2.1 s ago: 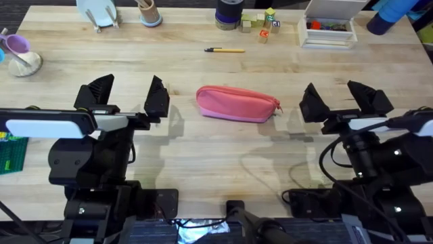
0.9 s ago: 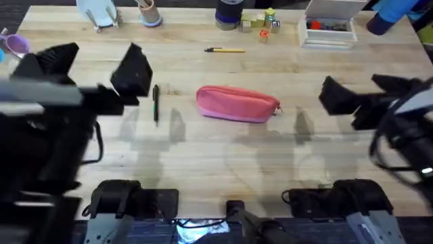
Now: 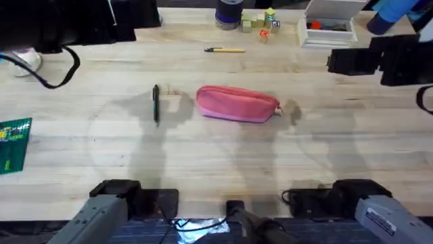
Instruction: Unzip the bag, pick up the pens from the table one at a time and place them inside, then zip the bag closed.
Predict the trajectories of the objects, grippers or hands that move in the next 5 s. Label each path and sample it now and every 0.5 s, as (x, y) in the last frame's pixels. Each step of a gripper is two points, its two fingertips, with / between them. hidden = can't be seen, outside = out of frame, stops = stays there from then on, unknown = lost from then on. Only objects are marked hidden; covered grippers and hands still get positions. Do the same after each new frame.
robot's left gripper: (99, 21)/(146, 16) (147, 30)/(181, 61) (157, 20)/(182, 66) (158, 22)/(182, 68) (184, 46)/(193, 83) (200, 73)/(203, 99) (210, 83)/(211, 106) (212, 87)/(212, 98) (212, 93)/(212, 93) stops
robot's right gripper: (333, 59)/(376, 57) (333, 59)/(376, 57) (333, 59)/(376, 57) (333, 59)/(376, 57) (333, 59)/(376, 57) (333, 59)/(376, 57) (333, 59)/(376, 57) (333, 59)/(376, 57) (333, 60)/(376, 58) (313, 93)/(346, 80) (295, 109)/(314, 93)

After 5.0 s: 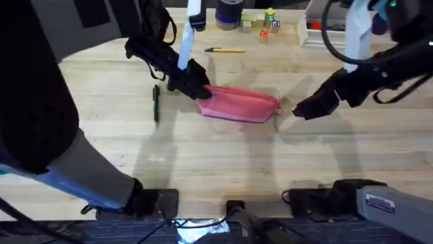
robot's right gripper: (295, 109)/(314, 93) (288, 107)/(306, 92) (283, 99)/(299, 80) (274, 109)/(283, 88) (269, 111)/(277, 92) (269, 107)/(273, 97) (270, 106)/(273, 98) (274, 99)/(274, 99) (279, 89)/(279, 89) (276, 84)/(276, 84) (255, 77)/(255, 77)

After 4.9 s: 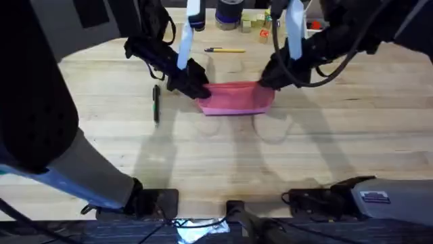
robot's left gripper: (212, 92)/(212, 92) (211, 92)/(211, 92) (211, 93)/(211, 93) (211, 93)/(211, 93) (211, 93)/(211, 93) (211, 82)/(212, 104) (211, 81)/(212, 105) (207, 71)/(208, 94) (192, 32)/(195, 63) (169, 22)/(184, 60) (173, 30)/(189, 66)
robot's right gripper: (259, 79)/(259, 79) (238, 77)/(238, 77) (211, 84)/(211, 84) (207, 87)/(207, 85) (222, 96)/(229, 66) (235, 92)/(246, 59) (236, 90)/(247, 57) (246, 80)/(260, 46) (245, 77)/(259, 42) (243, 71)/(258, 36) (252, 57)/(254, 52)

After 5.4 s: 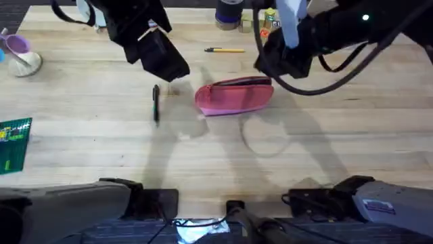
robot's left gripper: (172, 30)/(189, 66) (172, 30)/(188, 66) (172, 30)/(189, 66) (172, 30)/(188, 66) (172, 30)/(188, 66) (172, 30)/(188, 66) (172, 30)/(189, 66) (172, 30)/(189, 66) (164, 32)/(186, 64) (143, 42)/(182, 54) (149, 44)/(189, 50)
robot's right gripper: (255, 62)/(255, 62) (249, 71)/(249, 71) (245, 79)/(245, 79) (243, 82)/(243, 82) (239, 91)/(238, 91) (242, 105)/(236, 79) (242, 105)/(236, 79) (242, 91)/(242, 58) (249, 71)/(268, 44) (265, 59)/(294, 49) (265, 59)/(294, 49)

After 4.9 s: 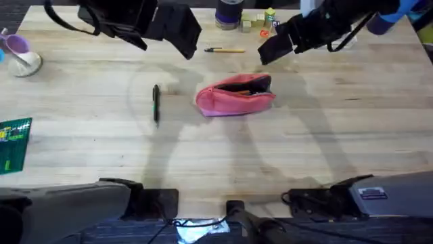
black and green pen: (156, 105) (156, 105) (156, 105) (156, 105) (156, 105) (156, 105) (156, 105) (156, 105) (174, 65) (208, 47) (251, 64)
robot's left gripper: (148, 46)/(188, 51) (136, 50)/(177, 58) (144, 82)/(178, 88) (131, 91)/(164, 91) (136, 99)/(166, 99) (142, 104)/(170, 103) (149, 103)/(163, 102) (157, 101)/(158, 101) (166, 63)/(166, 63) (211, 42)/(211, 42) (256, 60)/(257, 60)
robot's right gripper: (265, 59)/(294, 49) (265, 59)/(294, 49) (265, 59)/(294, 49) (265, 59)/(294, 49) (265, 59)/(294, 48) (265, 59)/(294, 48) (265, 59)/(294, 48) (265, 58)/(294, 48) (276, 59)/(309, 48) (295, 64)/(332, 50) (308, 62)/(348, 42)

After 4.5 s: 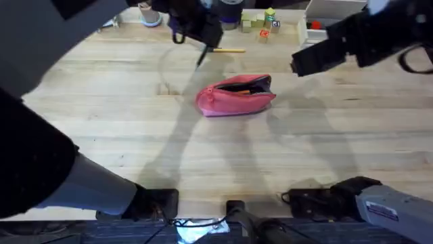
black and green pen: (208, 47) (251, 64) (248, 76) (244, 88) stops
robot's left gripper: (211, 42)/(211, 42) (256, 60)/(257, 60) (264, 73)/(265, 73) (250, 91)/(250, 91) (237, 88)/(237, 88) (229, 76)/(242, 101) (230, 73)/(244, 98) (217, 40)/(237, 67) (192, 40)/(210, 67) (169, 33)/(186, 58) (160, 30)/(177, 53)
robot's right gripper: (295, 64)/(332, 50) (308, 62)/(348, 42) (308, 62)/(348, 42) (308, 62)/(348, 42) (308, 62)/(348, 42) (308, 62)/(348, 42) (308, 62)/(348, 42) (308, 57)/(348, 37) (271, 53)/(305, 34) (246, 24)/(277, 5) (230, 19)/(256, 1)

